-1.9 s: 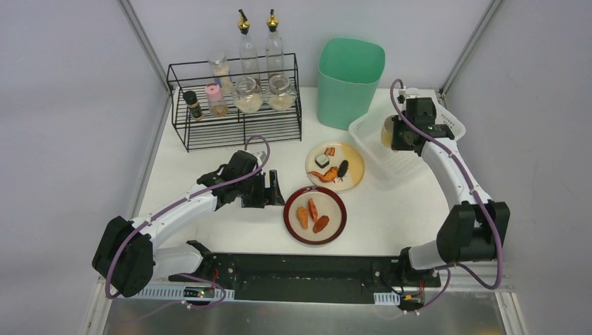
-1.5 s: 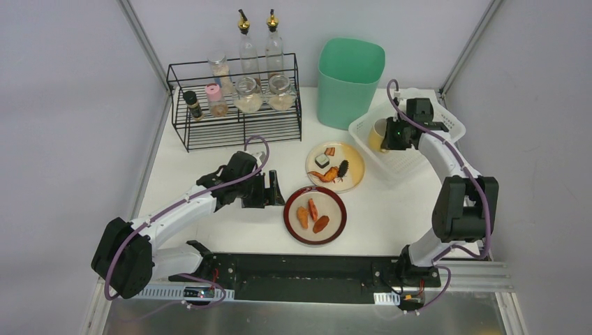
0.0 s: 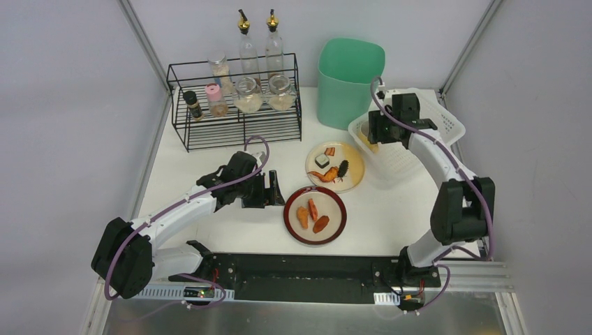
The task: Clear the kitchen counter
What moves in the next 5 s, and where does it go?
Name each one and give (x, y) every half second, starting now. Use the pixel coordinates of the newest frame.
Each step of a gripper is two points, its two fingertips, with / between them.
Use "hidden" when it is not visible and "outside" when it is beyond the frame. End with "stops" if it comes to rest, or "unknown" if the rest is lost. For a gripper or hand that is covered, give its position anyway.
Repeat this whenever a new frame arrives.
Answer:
red-rimmed plate: (314, 215) (314, 215) (314, 215) (314, 215) (314, 215) (314, 215) (312, 212) (311, 210) (310, 207) (304, 193) (308, 156)
orange fried chicken piece: (302, 217) (302, 217) (302, 217) (302, 217) (302, 217) (302, 217) (299, 213) (298, 209) (297, 205) (290, 193) (293, 154)
red-orange salmon piece: (313, 209) (313, 209) (313, 209) (313, 209) (313, 209) (313, 209) (310, 207) (309, 204) (308, 200) (302, 187) (306, 149)
brown chicken wing: (321, 224) (321, 224) (321, 224) (321, 224) (321, 224) (321, 224) (316, 221) (313, 219) (312, 216) (305, 203) (308, 166)
robot's left gripper: (266, 204)/(285, 202) (265, 203)/(284, 200) (261, 200)/(284, 198) (259, 200)/(282, 197) (261, 203)/(283, 200) (267, 208)/(287, 205) (268, 208)/(287, 205) (265, 203)/(285, 200) (258, 203)/(278, 200) (251, 201)/(272, 198) (245, 195)/(267, 193)
robot's right gripper: (369, 138)/(383, 136) (360, 139)/(385, 139) (339, 165)/(354, 174) (335, 183)/(353, 192) (345, 204)/(360, 215) (339, 210)/(348, 217) (336, 216)/(336, 216) (338, 216)/(338, 216) (337, 214)/(337, 214) (332, 202)/(332, 202) (331, 166)/(331, 166)

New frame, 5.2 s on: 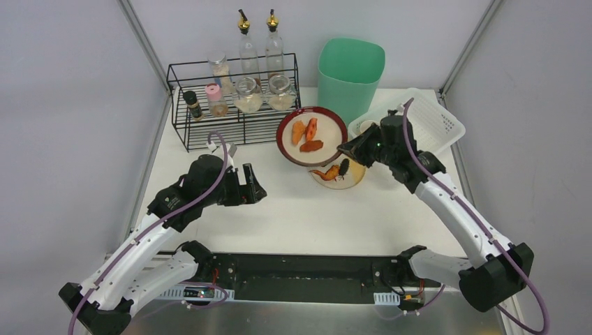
red-rimmed plate: (312, 136) (330, 85) (350, 52) (362, 47) (353, 51) (343, 52) (335, 53) (344, 45) (362, 34) (407, 37) (432, 100)
green bin: (350, 82) (350, 82) (350, 82) (350, 82) (347, 82) (343, 81) (339, 79) stops
orange fried chicken piece: (298, 132) (317, 79) (338, 45) (350, 42) (339, 53) (329, 62) (323, 71) hidden hidden hidden hidden
red-orange salmon piece: (311, 129) (331, 77) (351, 46) (363, 41) (350, 47) hidden hidden hidden hidden hidden hidden
brown chicken wing: (312, 146) (328, 95) (345, 62) (357, 58) (348, 68) hidden hidden hidden hidden hidden hidden
robot's right gripper: (340, 147)/(340, 147) (358, 97)/(358, 97) (372, 67)/(372, 67) (386, 62)/(386, 62) (378, 60)/(379, 60) (365, 63)/(366, 63) (357, 53)/(358, 53) (362, 27)/(362, 26) (374, 16)/(375, 16) (458, 28)/(458, 29) (479, 110)/(479, 111)

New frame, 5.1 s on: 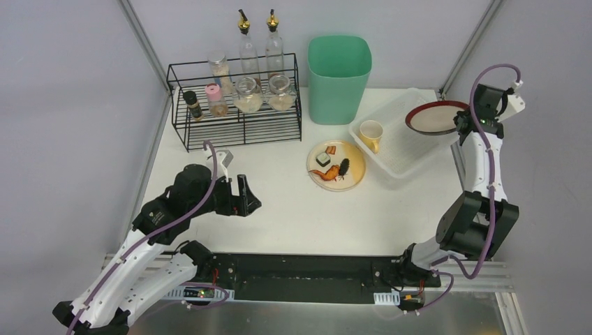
red-rimmed plate: (438, 118) (426, 114) (412, 122) (408, 127) (405, 131) stops
robot's right gripper: (467, 122)/(467, 122) (452, 122)/(452, 122) (436, 129)/(436, 130) (429, 137)/(429, 138) (424, 125)/(433, 139) (426, 120)/(440, 135) (399, 109)/(415, 124) (361, 147)/(376, 159) (347, 180)/(359, 190) (345, 179)/(351, 186) (345, 177)/(351, 183)

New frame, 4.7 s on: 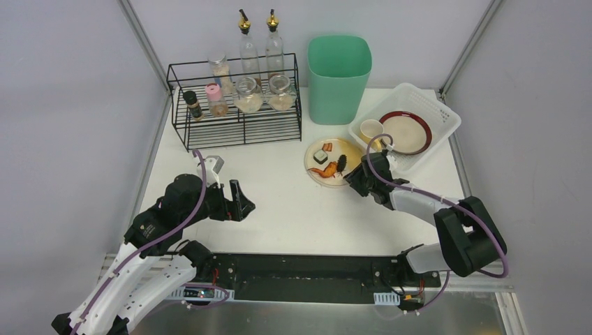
yellow mug: (371, 133) (371, 133) (371, 133) (371, 133) (370, 135) (367, 141) (364, 146) (365, 146) (370, 144) stops
red-rimmed plate: (404, 133) (404, 133) (404, 133) (404, 134) (405, 138) (403, 146) (401, 152) (402, 151) (404, 146) stops
yellow plate: (334, 161) (333, 161) (332, 160) (328, 160) (318, 168) (313, 186) (310, 202) stops
white plastic basket: (404, 130) (404, 130) (404, 130) (404, 131) (405, 137) (403, 145) (401, 150) (402, 149) (405, 144) stops
orange shrimp: (326, 170) (326, 170) (325, 170) (322, 170) (315, 180) (313, 199) (312, 216) stops
sushi roll piece: (320, 156) (320, 156) (319, 156) (313, 158) (303, 168) (298, 189) (296, 206) stops
black sea cucumber: (341, 163) (341, 163) (341, 162) (336, 160) (326, 167) (321, 184) (318, 199) stops
pork belly cube: (327, 147) (327, 147) (325, 146) (318, 147) (305, 157) (299, 176) (294, 192) stops
robot's right gripper: (345, 177)/(351, 183) (345, 177)/(351, 183) (346, 178)/(350, 183) (346, 177)/(347, 178) (342, 183)/(342, 183) (338, 206)/(338, 206) (344, 215)/(355, 219) (370, 194)/(384, 202) (385, 185)/(397, 194) (360, 199)/(373, 206) (343, 212)/(354, 218)

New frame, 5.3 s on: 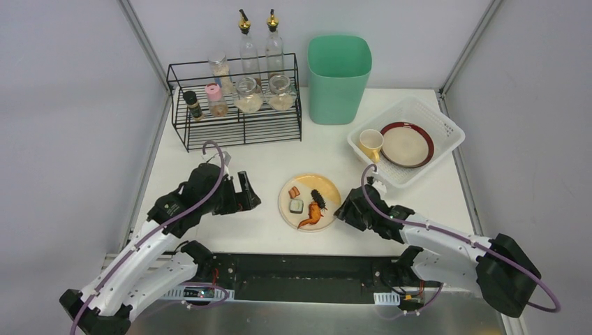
yellow plate: (310, 202) (310, 202) (310, 202) (307, 201) (304, 200) (302, 200) (301, 201) (301, 202) (300, 202) stops
black sea cucumber: (318, 199) (318, 199) (318, 199) (316, 198) (313, 197) (311, 196) (310, 196) (310, 196) (309, 196) stops
pork belly cube: (294, 192) (294, 192) (294, 192) (291, 192) (288, 192) (285, 192) (284, 192) (283, 193) (282, 194) stops
robot's left gripper: (237, 204)/(260, 200) (255, 204)/(271, 200) (270, 205)/(281, 202) (281, 200)/(284, 199) (277, 201)/(277, 201) (273, 199)/(273, 199) (272, 199)/(272, 199) (272, 202)/(272, 202) (272, 202)/(272, 202) (271, 205)/(271, 205) (270, 208)/(270, 208)
robot's right gripper: (336, 214)/(346, 219) (333, 213)/(344, 218) (338, 213)/(349, 218) (341, 216)/(352, 221) (341, 217)/(352, 223) (333, 214)/(343, 222) (322, 212)/(330, 222) (316, 215)/(322, 225) (313, 217)/(318, 227) (314, 214)/(316, 225) (316, 213)/(317, 222)

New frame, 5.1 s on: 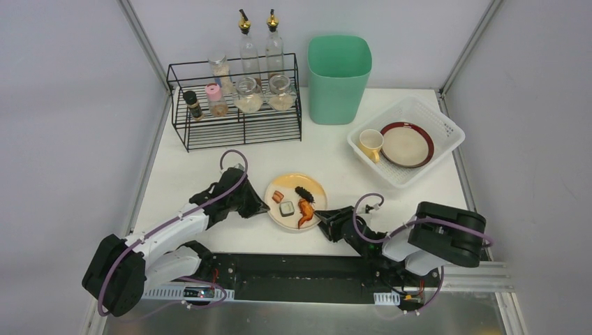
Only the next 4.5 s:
yellow plate: (295, 202) (293, 199) (291, 196) (291, 197) (295, 197) (299, 198) (300, 194) (303, 171) (323, 122) (344, 67)
orange shrimp: (305, 212) (304, 209) (304, 206) (304, 205) (307, 206) (312, 206) (314, 203) (317, 182) (333, 134) (354, 79)
sushi roll piece: (287, 209) (286, 208) (284, 206) (285, 206) (288, 209) (292, 209) (295, 207) (296, 184) (312, 131) (332, 74)
black sea cucumber: (304, 194) (301, 191) (298, 188) (298, 188) (301, 189) (305, 189) (306, 185) (309, 161) (330, 112) (352, 58)
pork belly cube: (278, 196) (275, 196) (273, 196) (273, 197) (276, 200) (280, 201) (281, 198) (282, 174) (300, 120) (321, 62)
robot's left gripper: (269, 208)/(269, 208) (268, 209)/(268, 209) (268, 209)/(268, 209) (267, 211)/(268, 211) (267, 213)/(274, 209) (261, 205)/(270, 201) (254, 204)/(264, 200) (251, 198)/(261, 193) (248, 201)/(260, 195) (243, 205)/(264, 196)
robot's right gripper: (316, 212)/(317, 220) (314, 207)/(315, 212) (312, 204)/(313, 207) (313, 204)/(313, 206) (316, 204)/(317, 205) (320, 205)/(321, 206) (325, 201)/(325, 202) (327, 180)/(328, 181) (348, 133)/(348, 135) (369, 69)/(369, 72)

